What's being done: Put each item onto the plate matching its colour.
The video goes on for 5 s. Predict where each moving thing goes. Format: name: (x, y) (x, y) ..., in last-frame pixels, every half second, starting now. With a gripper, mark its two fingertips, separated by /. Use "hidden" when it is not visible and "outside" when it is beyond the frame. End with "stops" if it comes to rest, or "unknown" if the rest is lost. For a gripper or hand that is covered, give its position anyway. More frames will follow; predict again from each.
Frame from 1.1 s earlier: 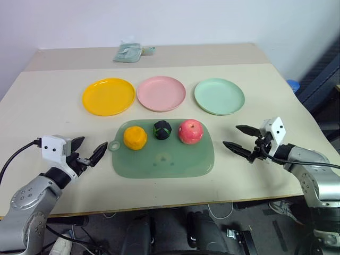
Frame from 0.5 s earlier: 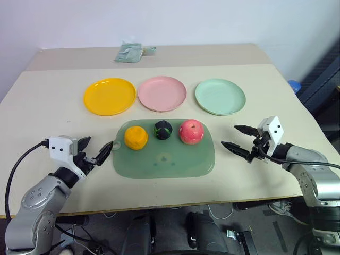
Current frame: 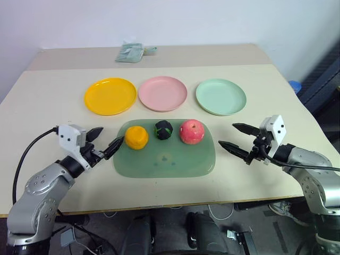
orange fruit: (136, 138) (136, 138) (137, 136) (105, 100) (101, 99) stops
dark mangosteen with green leaves: (163, 130) (163, 130) (163, 130) (163, 130) (163, 130) (163, 130) (163, 130) (163, 130) (162, 129) (161, 129) (161, 113)
left gripper: (103, 127)/(124, 136) (126, 125)/(143, 139) (131, 128)/(145, 140) (96, 99)/(115, 99) (87, 96)/(112, 94) (93, 103)/(118, 105) (128, 118)/(146, 131) (119, 131)/(135, 146) (118, 139)/(133, 157) (122, 143)/(138, 161) (123, 143)/(138, 162)
right gripper: (232, 125)/(218, 141) (201, 140)/(189, 164) (193, 139)/(181, 163) (190, 131)/(177, 155) (188, 126)/(173, 149) (189, 119)/(174, 142) (183, 115)/(169, 138) (168, 114)/(156, 138) (159, 116)/(150, 138) (158, 121)/(153, 138) (162, 108)/(156, 120)

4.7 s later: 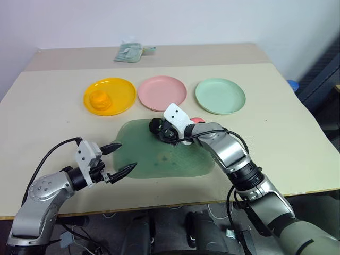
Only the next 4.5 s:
dark mangosteen with green leaves: (158, 126) (162, 105) (192, 94) (213, 97) (214, 101) stops
pinkish red apple: (196, 130) (196, 130) (196, 130) (196, 130) (196, 130) (196, 130) (186, 119) (170, 100) (162, 94) (162, 95)
left gripper: (122, 144)/(137, 163) (123, 143)/(138, 161) (126, 140)/(142, 158) (132, 137)/(147, 155) (134, 137)/(150, 155) (134, 140)/(150, 158) (134, 140)/(150, 158) (133, 140)/(149, 157) (129, 141)/(146, 158) (121, 140)/(139, 155)
right gripper: (158, 121)/(153, 133) (164, 99)/(158, 111) (194, 88)/(187, 100) (214, 88)/(204, 99) (210, 86)/(194, 98) (201, 101)/(186, 117) (189, 104)/(175, 121) (173, 89)/(159, 102) (172, 81)/(157, 92) (199, 102)/(184, 118)

